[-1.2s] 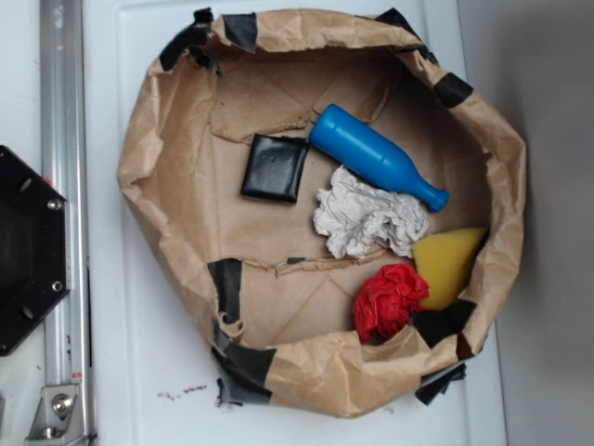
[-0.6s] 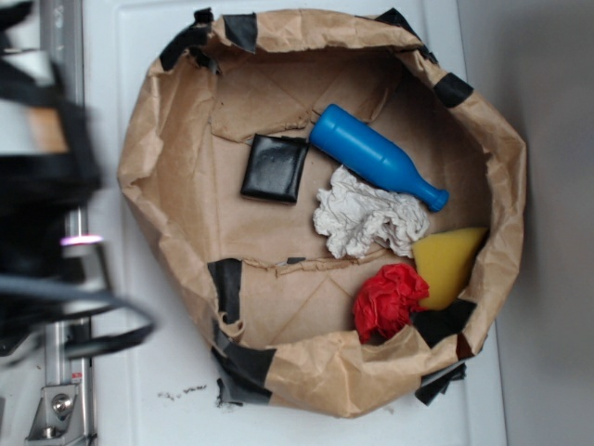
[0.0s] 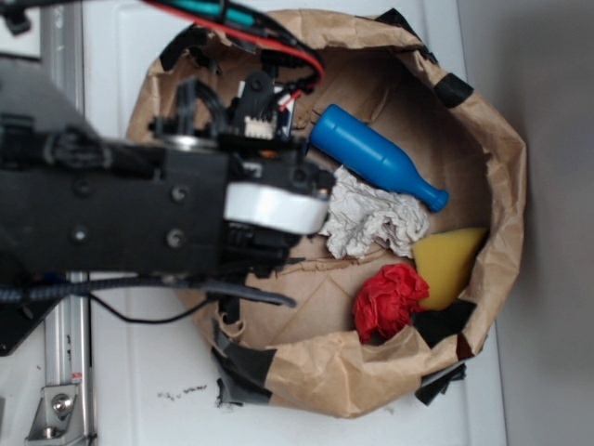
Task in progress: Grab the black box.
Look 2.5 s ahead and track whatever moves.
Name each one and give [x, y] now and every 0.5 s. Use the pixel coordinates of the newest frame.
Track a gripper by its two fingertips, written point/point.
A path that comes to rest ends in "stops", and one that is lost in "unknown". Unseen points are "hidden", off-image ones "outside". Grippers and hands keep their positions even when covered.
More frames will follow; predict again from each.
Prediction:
black square box: [275, 168] [296, 166] [317, 167] hidden hidden hidden
blue plastic bottle: [374, 156] [394, 163] [417, 171] [417, 170] [414, 168] [410, 165]
black robot gripper: [277, 149]/[262, 237] [298, 133]/[275, 217] [333, 125]/[311, 199] [322, 133]/[302, 202] [306, 129]/[285, 207] [291, 126]/[269, 211]

